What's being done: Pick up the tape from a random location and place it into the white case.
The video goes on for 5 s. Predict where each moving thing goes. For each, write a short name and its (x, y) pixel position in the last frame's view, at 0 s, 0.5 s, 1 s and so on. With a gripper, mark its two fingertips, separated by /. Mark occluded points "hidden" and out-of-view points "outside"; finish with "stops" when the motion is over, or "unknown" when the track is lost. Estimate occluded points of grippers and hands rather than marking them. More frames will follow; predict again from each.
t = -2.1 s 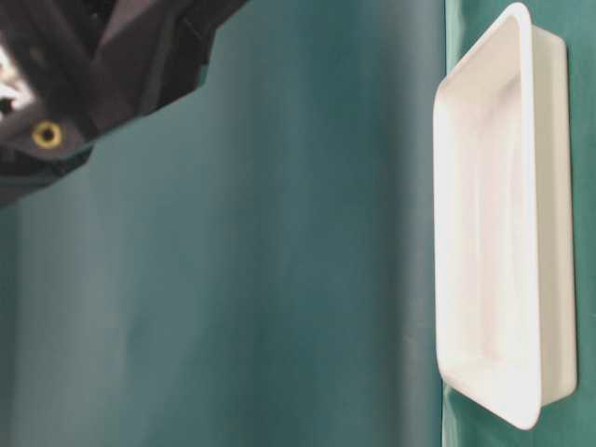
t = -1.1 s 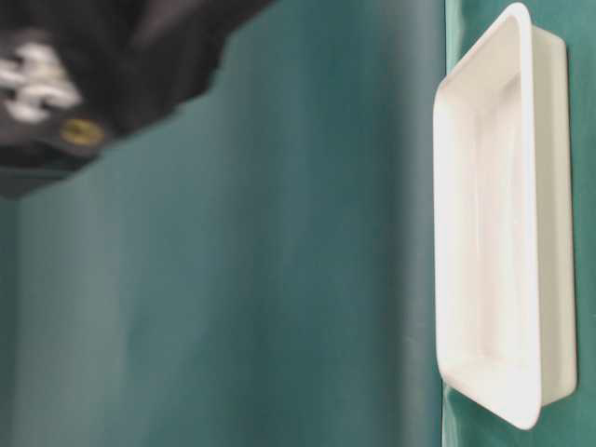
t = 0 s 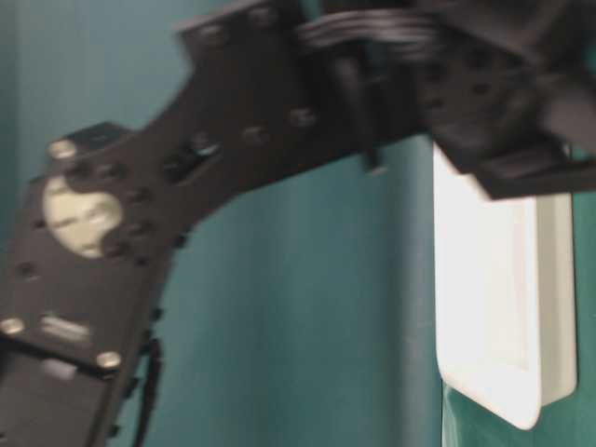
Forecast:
white tape roll: hidden hidden hidden hidden hidden (496, 33) (415, 36) (393, 40) (394, 43) (396, 47) (377, 78)
left gripper: outside outside outside outside outside (498, 17)/(494, 24) (419, 10)/(416, 18) (397, 11)/(395, 19) (399, 15)/(397, 23) (400, 19)/(398, 27) (384, 64)/(382, 70)

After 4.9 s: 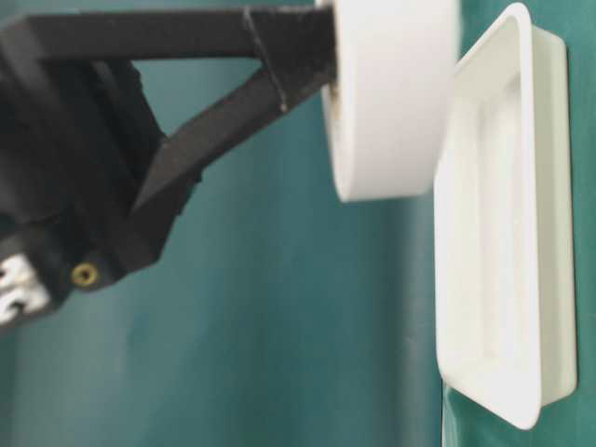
white tape roll: (389, 58) (338, 146) (313, 216) (314, 229) (371, 229) (371, 231) (372, 231) (373, 232) (374, 230) (416, 234) (459, 239)
left gripper: (396, 39)/(394, 46) (345, 145)/(344, 150) (319, 220)/(318, 223) (320, 234)/(319, 236) (375, 234)/(374, 236) (376, 237)/(375, 238) (378, 237)/(377, 238) (379, 237)/(378, 239) (380, 236)/(379, 237) (422, 239)/(420, 241) (465, 243)/(462, 244)

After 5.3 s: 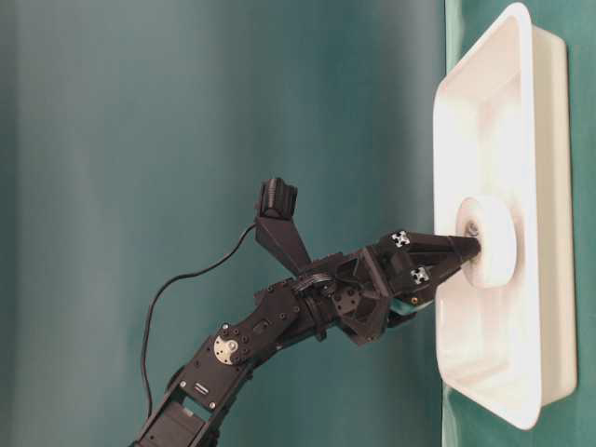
white tape roll: (486, 241) (496, 241) (506, 241) stops
left gripper: (492, 246)/(488, 246) (438, 240)/(435, 241) (385, 234)/(381, 236) (359, 225)/(354, 226) (339, 216)/(333, 215) (323, 209)/(317, 207) outside outside outside outside outside

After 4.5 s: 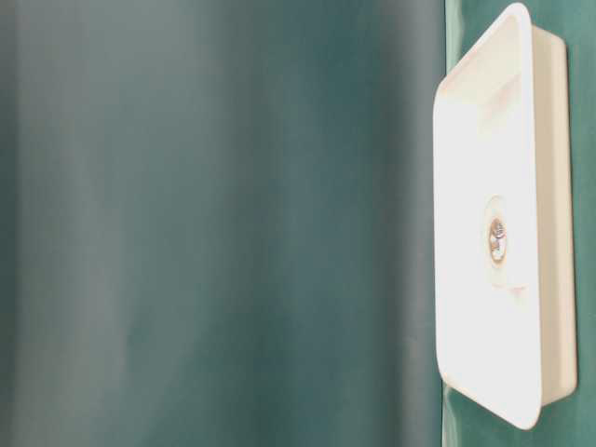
right gripper: outside outside (242, 156)/(224, 191) (231, 304)/(218, 321) (258, 439)/(250, 435) (344, 418)/(337, 408) (392, 375)/(388, 365) (409, 360)/(405, 350) (426, 360)/(422, 350) (475, 360)/(468, 351) outside

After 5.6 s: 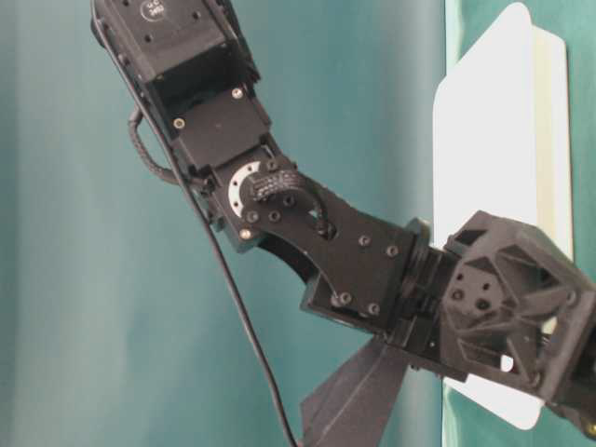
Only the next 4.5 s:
blue tape roll: hidden hidden hidden (579, 349) (398, 321) (277, 313) (268, 307) (268, 306) (268, 306) (266, 284)
right gripper: outside outside outside outside (426, 352)/(419, 344) (302, 345)/(297, 337) (294, 336)/(290, 330) (294, 336)/(290, 330) (294, 335)/(290, 329) (289, 307)/(285, 303)

